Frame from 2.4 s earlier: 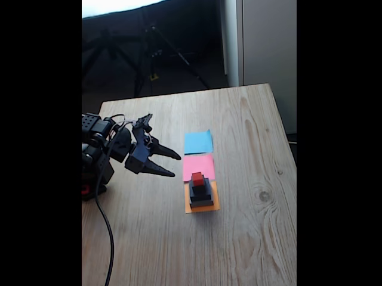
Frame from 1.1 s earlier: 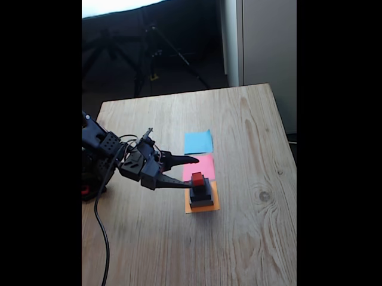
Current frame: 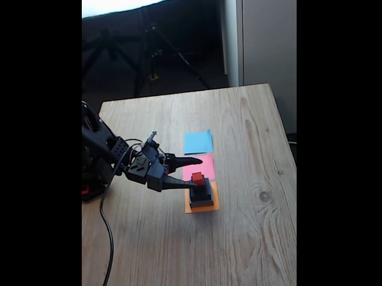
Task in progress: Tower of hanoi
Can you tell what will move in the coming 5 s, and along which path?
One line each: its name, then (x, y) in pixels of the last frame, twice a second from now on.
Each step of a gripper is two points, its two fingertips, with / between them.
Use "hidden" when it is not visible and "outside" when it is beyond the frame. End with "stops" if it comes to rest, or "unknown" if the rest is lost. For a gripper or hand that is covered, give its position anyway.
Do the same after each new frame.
small red cube: (198, 179) (198, 179) (198, 179) (198, 179) (198, 180) (198, 179) (200, 170) (189, 150) (162, 111) (155, 101) (168, 127)
black robot gripper: (198, 186)/(202, 162) (198, 186)/(203, 165) (199, 186)/(204, 168) (199, 186)/(202, 174) (199, 185)/(202, 175) (200, 184)/(202, 174) (201, 175)/(204, 165) (191, 156)/(193, 146) (164, 117)/(166, 108) (157, 106)/(158, 97) (170, 132)/(170, 123)

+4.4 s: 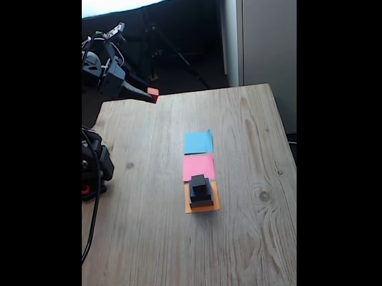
small red cube: (153, 95) (165, 122) (178, 148) (187, 156) (190, 159) (193, 163) (194, 166) stops
black robot gripper: (154, 101)/(155, 92) (167, 127)/(168, 118) (181, 153)/(181, 144) (190, 160)/(189, 152) (193, 162)/(192, 154) (196, 167)/(194, 159) (196, 170)/(196, 161) (196, 171)/(195, 160) (197, 169)/(196, 157) (194, 164)/(193, 156) (188, 160)/(188, 156)

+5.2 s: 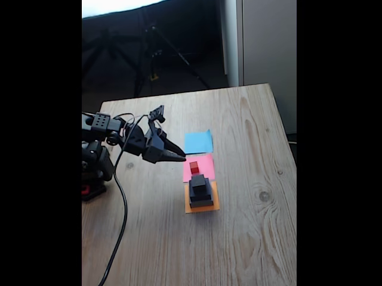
black robot gripper: (186, 160)/(186, 155) (171, 142)/(171, 137) (159, 139)/(161, 134) (171, 172)/(177, 156) (190, 179)/(196, 155) (195, 185)/(201, 161) (196, 186)/(202, 164) (198, 188)/(203, 166) (201, 189)/(205, 167) (200, 190)/(205, 170) (200, 190)/(204, 176)

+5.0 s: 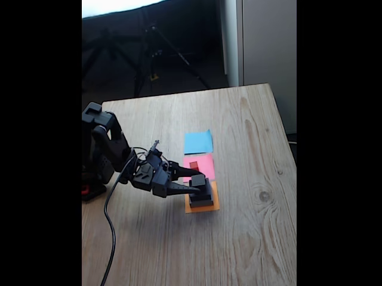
small black cube: (199, 184) (198, 184) (197, 180) (197, 162) (197, 144) (161, 98) (141, 85) (156, 111) (175, 134) (185, 134) (192, 135)
black robot gripper: (200, 190)/(204, 176) (199, 190)/(203, 176) (198, 187)/(202, 173) (199, 169)/(200, 156) (199, 151)/(199, 138) (164, 105)/(164, 94) (141, 90)/(143, 81) (159, 117)/(157, 108) (179, 139)/(176, 130) (190, 139)/(186, 130) (197, 139)/(193, 131)

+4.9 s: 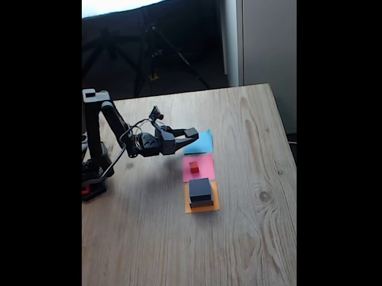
small black cube: (192, 134) (193, 138) (194, 139) stops
black robot gripper: (196, 138)/(192, 130) (198, 142)/(194, 134) (199, 144)/(195, 135) (199, 144)/(195, 136) (199, 145)/(195, 136) (199, 142)/(194, 134) (194, 136)/(191, 130) (182, 126)/(180, 122) (163, 121)/(161, 117) (161, 139)/(160, 132) (178, 158)/(177, 148)

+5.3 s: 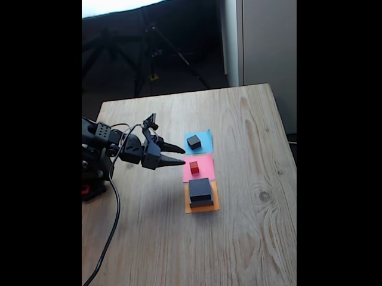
small red cube: (194, 167) (194, 167) (194, 167) (194, 167) (194, 167) (194, 167) (194, 167) (194, 165) (193, 156) (185, 133) (173, 111)
black robot gripper: (186, 163)/(186, 152) (188, 166)/(187, 152) (194, 171)/(193, 156) (195, 170)/(193, 156) (196, 171)/(194, 157) (197, 171)/(196, 159) (196, 171)/(195, 161) (196, 169)/(194, 161) (195, 160)/(194, 152) (186, 137)/(185, 129) (174, 116)/(173, 107)

